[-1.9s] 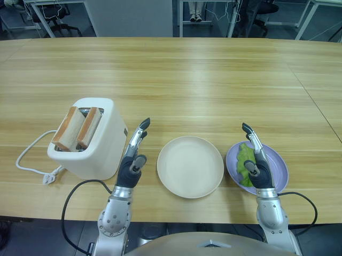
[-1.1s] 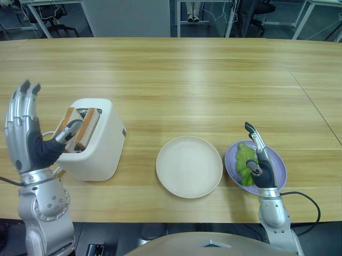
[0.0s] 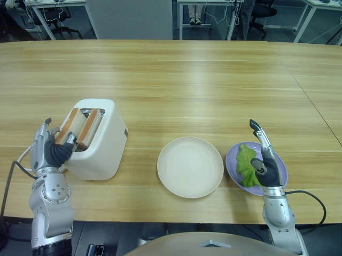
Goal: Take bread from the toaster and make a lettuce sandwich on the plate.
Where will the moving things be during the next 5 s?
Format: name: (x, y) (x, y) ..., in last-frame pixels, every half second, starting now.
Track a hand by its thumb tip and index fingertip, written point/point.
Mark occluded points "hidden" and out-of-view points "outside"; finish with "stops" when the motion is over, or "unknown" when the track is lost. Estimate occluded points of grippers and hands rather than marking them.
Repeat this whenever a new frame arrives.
slice of white bread: (71, 131) (64, 103) (58, 76) (148, 99) (188, 162) (203, 168) stops
slice of white bread: (89, 129) (89, 129) (89, 129) (89, 129) (89, 129) (93, 127) (93, 127) (93, 127) (93, 127) (105, 126) (134, 122)
green lettuce leaf: (249, 165) (252, 166) (255, 166) (259, 165) (256, 155) (243, 149) (217, 145) (194, 139) (199, 156) (202, 166) (204, 167)
beige plate: (190, 167) (192, 166) (193, 166) (193, 166) (193, 166) (206, 165) stops
left robot hand: (73, 134)/(58, 129) (58, 108)/(41, 101) (43, 82)/(25, 74) (137, 97)/(127, 87) (180, 155)/(175, 147) (194, 158)/(190, 148) (190, 154)/(185, 125) (140, 139)/(121, 108) (121, 135)/(95, 112) (117, 130)/(93, 112) (139, 120)/(124, 104)
right robot hand: (253, 161)/(251, 121) (259, 165)/(258, 132) (266, 168)/(266, 143) (270, 166)/(265, 152) (266, 149)/(262, 140) (247, 139)/(244, 134) (222, 139)/(219, 134) (201, 132)/(197, 126) (206, 161)/(199, 147) (213, 181)/(202, 156) (223, 187)/(206, 147)

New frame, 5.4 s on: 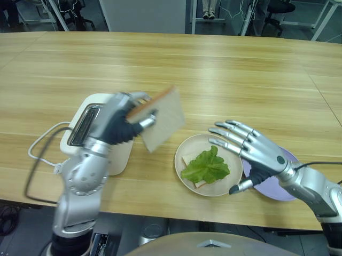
slice of white bread: (203, 168) (203, 168) (203, 168) (202, 167) (200, 161) (202, 156) (204, 155) (199, 147) (192, 124) (192, 114) (193, 114)
slice of white bread: (158, 119) (198, 160) (204, 164) (200, 163) (196, 154) (197, 145) (199, 145) (194, 137) (185, 117) (185, 108) (186, 108)
green lettuce leaf: (206, 167) (204, 167) (204, 167) (201, 166) (199, 158) (200, 151) (202, 150) (198, 142) (191, 120) (191, 111) (192, 111)
beige plate: (206, 165) (206, 165) (206, 165) (205, 164) (204, 158) (205, 152) (207, 151) (201, 143) (192, 120) (192, 111) (192, 111)
left robot hand: (156, 113)/(149, 98) (197, 148)/(193, 138) (203, 152)/(199, 143) (198, 153)/(194, 143) (191, 134)/(182, 107) (179, 133)/(173, 103) (171, 172)/(176, 163) (175, 179)/(179, 170) (174, 146)/(177, 138) (167, 124)/(163, 115) (117, 121)/(133, 96)
right robot hand: (230, 192)/(209, 140) (217, 221)/(194, 170) (210, 217)/(193, 175) (207, 208)/(196, 173) (199, 190)/(192, 163) (202, 175)/(198, 160) (216, 185)/(209, 180) (214, 186)/(209, 182) (211, 150)/(207, 145) (229, 112)/(231, 107) (292, 98)/(268, 78)

